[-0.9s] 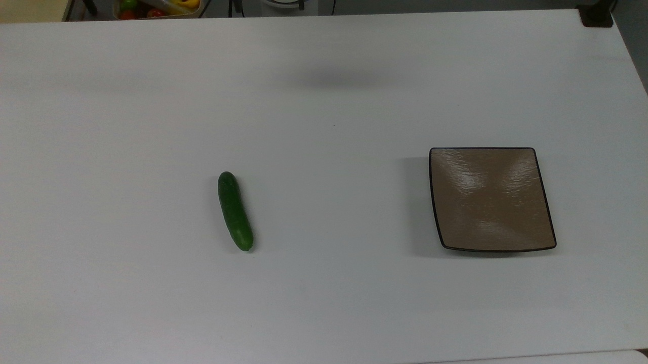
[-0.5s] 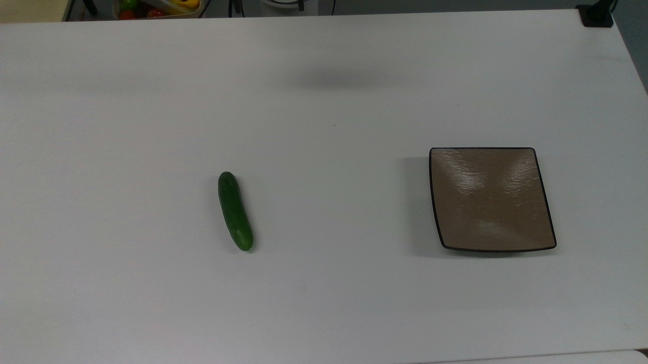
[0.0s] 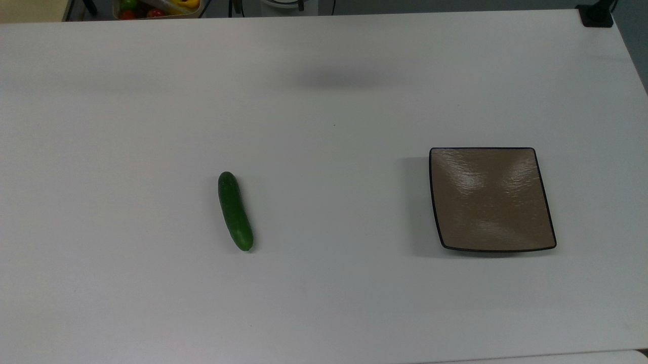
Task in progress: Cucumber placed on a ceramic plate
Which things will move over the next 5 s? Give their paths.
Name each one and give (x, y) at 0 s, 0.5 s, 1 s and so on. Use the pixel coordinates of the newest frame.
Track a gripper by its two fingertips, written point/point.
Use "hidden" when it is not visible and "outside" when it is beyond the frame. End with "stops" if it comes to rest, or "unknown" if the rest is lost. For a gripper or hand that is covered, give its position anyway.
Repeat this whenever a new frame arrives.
green cucumber: (235, 211) (235, 211) (235, 211) (235, 211) (235, 211) (235, 211) (235, 211) (235, 211) (231, 212) (228, 203) (235, 139)
gripper: (243, 10)/(299, 8) (244, 12)/(299, 10) (245, 21)/(299, 17) (233, 61)/(284, 55) (202, 127)/(255, 125) (199, 178)/(248, 178) (207, 205)/(252, 204) (211, 213)/(251, 211) (220, 215)/(241, 214) (216, 209)/(237, 208) (217, 133)/(240, 132)

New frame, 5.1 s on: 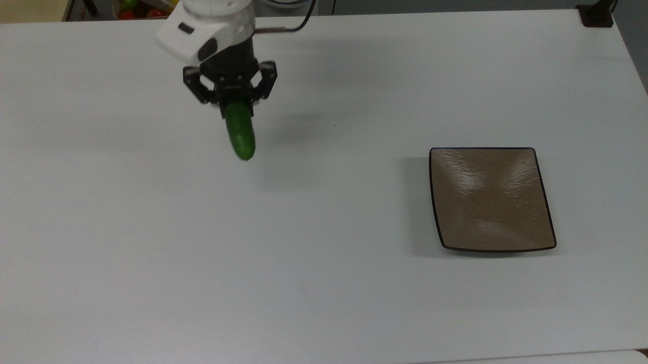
green cucumber: (237, 120) (277, 84) (344, 81) (442, 123) (487, 169) (485, 189) (485, 198) stops
gripper: (225, 115)/(249, 113) (262, 76)/(285, 72) (328, 74)/(352, 71) (427, 121)/(452, 118) (474, 172)/(497, 167) (475, 198)/(496, 194) (470, 203)/(502, 196) (478, 199)/(521, 188) (441, 160)/(498, 150) (346, 74)/(405, 73) outside/(313, 3)

